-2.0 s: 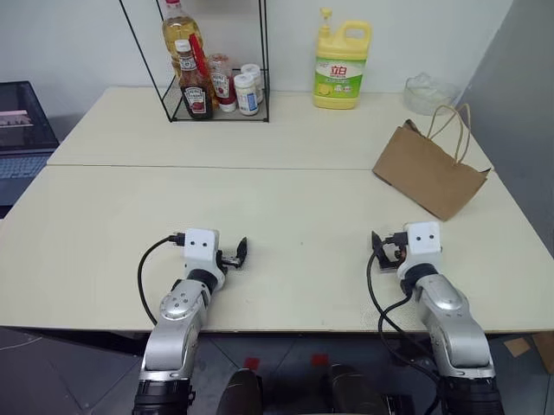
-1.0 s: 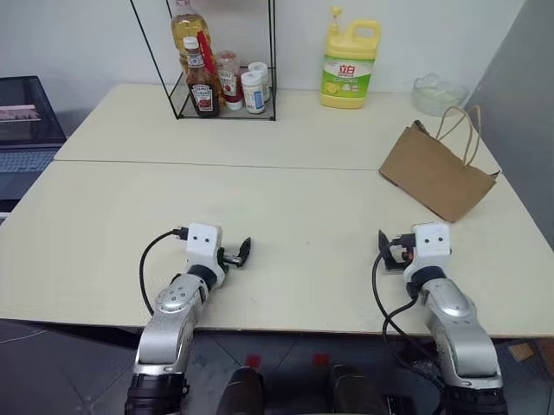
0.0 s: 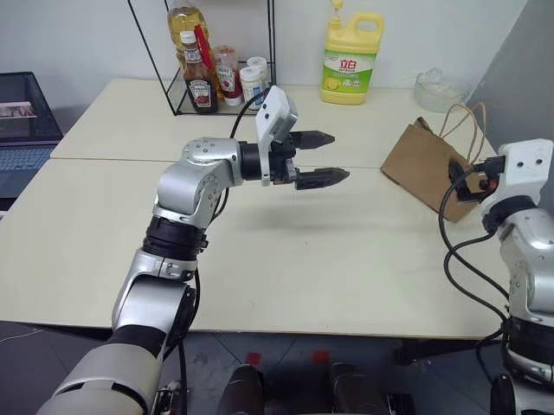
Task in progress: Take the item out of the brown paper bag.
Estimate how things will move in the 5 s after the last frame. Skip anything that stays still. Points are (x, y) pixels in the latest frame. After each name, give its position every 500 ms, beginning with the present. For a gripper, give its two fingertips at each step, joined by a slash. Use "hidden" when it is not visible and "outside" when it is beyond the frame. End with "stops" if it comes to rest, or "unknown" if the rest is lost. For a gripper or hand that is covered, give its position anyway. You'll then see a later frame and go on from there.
brown paper bag: (440, 169) (440, 169) (440, 169) (439, 168) (438, 166) (437, 164) (436, 163) (388, 145) (313, 141) (278, 151) (265, 177)
left gripper: (350, 173)/(335, 138) (348, 174)/(334, 139) (329, 171)/(312, 139) (306, 166)/(285, 139) (300, 173)/(279, 146) (302, 173)/(281, 146) (303, 171)/(281, 144) (272, 187)/(250, 163) (246, 205)/(220, 188) (228, 219)/(200, 205) (223, 224)/(194, 210)
right gripper: (451, 158)/(504, 156) (449, 142)/(499, 137) (445, 130)/(494, 122) (436, 122)/(484, 108) (429, 115)/(473, 98) (435, 110)/(463, 99) (443, 108)/(448, 105) (394, 85)/(397, 80) (303, 76)/(306, 72) (260, 86)/(263, 81) (241, 117)/(245, 111)

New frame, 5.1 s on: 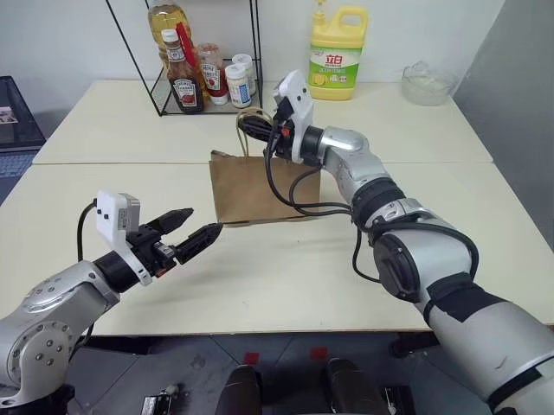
brown paper bag: (264, 183) (264, 171) (266, 165) (269, 181) (269, 182) (269, 182) (273, 182) (272, 185) (266, 200) (267, 230) (268, 233)
left gripper: (222, 225)/(194, 210) (228, 221)/(200, 205) (230, 221)/(203, 205) (232, 223)/(205, 206) (236, 220)/(211, 203) (228, 211)/(203, 192) (236, 154)/(209, 129) (247, 151)/(224, 119) (243, 200)/(234, 163) (251, 236)/(242, 201) (248, 275)/(258, 229)
right gripper: (239, 124)/(242, 118) (239, 110)/(242, 104) (237, 110)/(241, 105) (237, 143)/(244, 130) (244, 157)/(258, 124) (288, 175)/(297, 140) (312, 199)/(331, 166) (324, 209)/(349, 182) (332, 206)/(357, 182) (336, 206)/(360, 182) (344, 232)/(367, 206)

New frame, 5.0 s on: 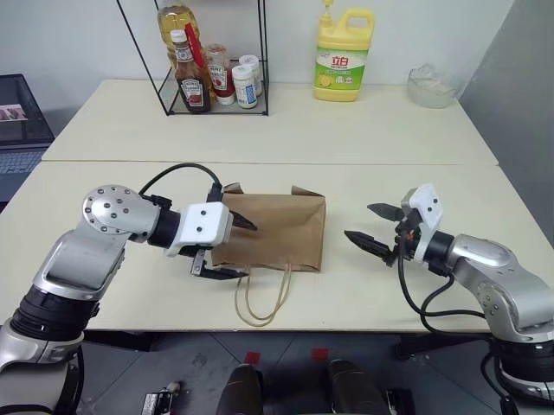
brown paper bag: (268, 233) (268, 233) (268, 233) (272, 227) (277, 221) (280, 218) (280, 217) (280, 215) (281, 214) (281, 212) (277, 210)
left gripper: (248, 275)/(258, 229) (258, 276)/(267, 244) (274, 267)/(277, 251) (282, 242)/(283, 238) (286, 229)/(287, 224) (288, 220)/(289, 216) (289, 209)/(290, 205) (290, 189)/(291, 184) (289, 175)/(288, 170) (290, 164)/(289, 160) (287, 137)/(285, 133)
right gripper: (344, 232)/(367, 206) (345, 274)/(359, 238) (345, 316)/(350, 270) (325, 325)/(318, 275) (289, 311)/(285, 266) (266, 294)/(265, 269) (267, 287)/(267, 282) (270, 289)/(270, 285) stops

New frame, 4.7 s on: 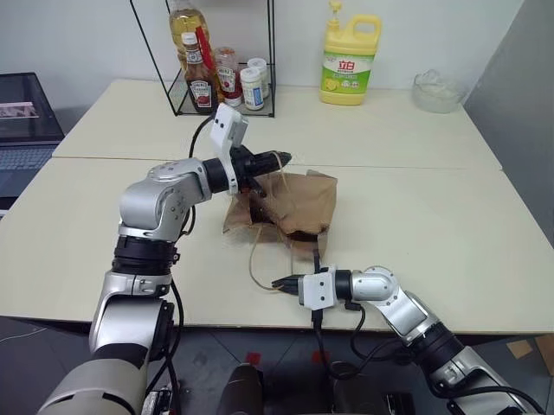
brown paper bag: (282, 211) (274, 209) (280, 212) (284, 212) (282, 212) (283, 211) (282, 207) (282, 200) (283, 195) (282, 192) (281, 190)
orange drink bottle with blue cap: hidden (283, 212) (290, 213) (290, 214) (288, 213) (288, 213) (286, 210) (285, 206) (285, 202) (284, 199) (284, 198)
left gripper: (292, 158)/(291, 155) (283, 124)/(281, 119) (284, 125)/(282, 121) (287, 127)/(285, 123) (288, 127)/(287, 123) (289, 123)/(287, 118) stops
right gripper: (272, 286)/(272, 282) (272, 290)/(272, 285) (294, 288)/(293, 284) (305, 290)/(303, 270) (322, 303)/(324, 256) (267, 233)/(293, 199) (273, 229)/(291, 192) (280, 228)/(291, 191) (278, 223)/(290, 190) (277, 205)/(292, 181) (282, 192)/(300, 172)

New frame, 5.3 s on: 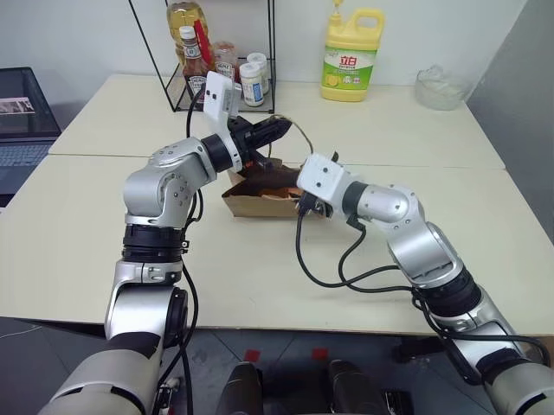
right gripper: (287, 194)/(306, 170) (284, 223)/(297, 193) (304, 215)/(317, 184) (298, 224)/(307, 195) (307, 179)/(324, 152) (331, 146)/(354, 122) (342, 134)/(366, 114) (322, 155)/(335, 142) (302, 176)/(304, 170) (285, 196)/(287, 185) (293, 220)/(296, 190)

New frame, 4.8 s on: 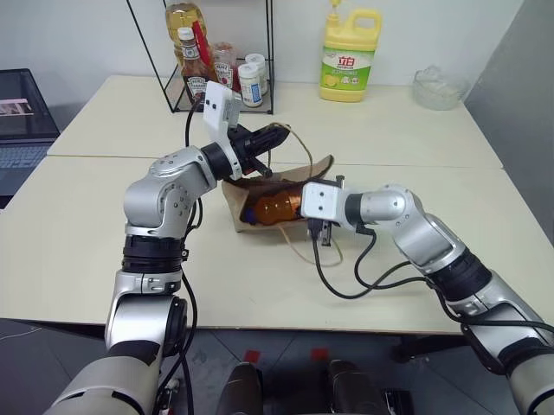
brown paper bag: (280, 196) (280, 204) (280, 200) (281, 202) (282, 204) (293, 201) (293, 196) (304, 209) stops
orange drink bottle with blue cap: (280, 207) (282, 209) (284, 204) (285, 205) (285, 206) (296, 201) (305, 195) (354, 154) (427, 182) (431, 202) (424, 208)
left gripper: (291, 130)/(289, 125) (294, 131)/(293, 126) (294, 131)/(293, 126) (295, 130)/(294, 126) (297, 130)/(296, 125) (297, 130)/(295, 125) (297, 129)/(295, 125) (298, 131)/(296, 127) (298, 133)/(297, 130) (299, 138)/(293, 130) (294, 148)/(282, 133)
right gripper: (294, 219)/(298, 190) (290, 223)/(293, 190) (287, 217)/(293, 186) (285, 218)/(289, 187) (283, 221)/(282, 189) (297, 219)/(292, 187) (303, 218)/(307, 172) (345, 181)/(356, 127) (413, 194)/(434, 164) (416, 210)/(439, 186) (411, 215)/(434, 191)

